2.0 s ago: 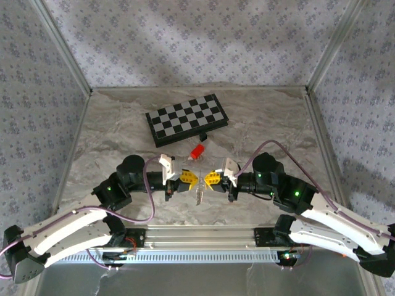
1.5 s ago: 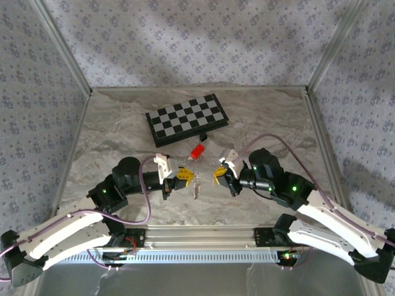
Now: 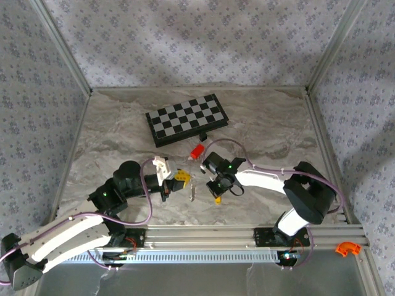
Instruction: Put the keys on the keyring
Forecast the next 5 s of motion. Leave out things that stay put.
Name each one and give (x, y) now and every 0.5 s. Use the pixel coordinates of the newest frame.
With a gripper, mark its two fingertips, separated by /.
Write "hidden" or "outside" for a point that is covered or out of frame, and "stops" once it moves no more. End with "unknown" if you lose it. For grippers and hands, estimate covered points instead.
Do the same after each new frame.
key with yellow tag: (217, 198) (217, 198) (217, 197) (217, 197) (217, 197) (217, 197) (212, 194) (207, 190) (208, 190) (208, 188) (207, 187)
robot's right gripper: (215, 189)/(215, 189) (212, 190)/(216, 187) (215, 192)/(220, 189) (215, 190)/(218, 189) (215, 191)/(217, 190) (215, 191)/(217, 190) (216, 190)/(216, 190) (207, 188)/(207, 187) (206, 186)/(206, 186) (205, 184)/(205, 184) (204, 181)/(204, 181)

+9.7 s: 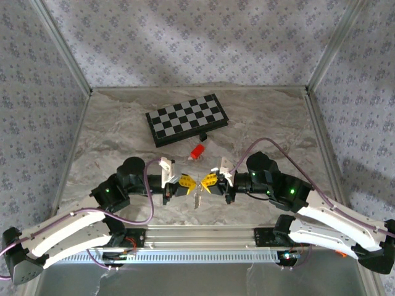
robot's left gripper: (196, 184)/(196, 184) (197, 184)/(197, 184) (197, 185)/(197, 185) (196, 186)/(196, 186) (197, 186)/(197, 186) (198, 184)/(198, 184) (198, 180)/(198, 180) (197, 176)/(197, 176) (198, 177)/(198, 177) stops
robot's right gripper: (203, 183)/(203, 183) (203, 183)/(203, 183) (202, 184)/(202, 184) (202, 186)/(202, 186) (203, 188)/(203, 188) (205, 189)/(205, 188) (206, 192)/(207, 184) (211, 179)/(216, 169) (205, 180)/(207, 172) (204, 181)/(205, 176) (203, 181)/(203, 180)

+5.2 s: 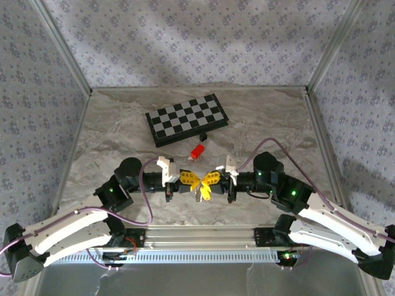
key with yellow tag: (204, 192) (208, 194) (209, 195) (209, 193) (210, 188) (210, 186) (208, 185) (207, 186) (209, 187) (208, 187) (206, 187)

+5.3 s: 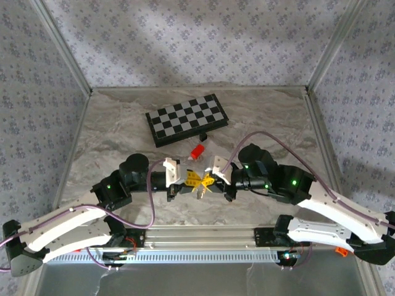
metal keyring holder: (202, 186) (203, 187) (205, 189) (204, 191) (201, 190) (201, 189) (202, 191) stops
key with yellow tag: (205, 187) (208, 188) (210, 188) (210, 187) (208, 187) (208, 188) (209, 190) (209, 190) (209, 189) (209, 189) (211, 193)

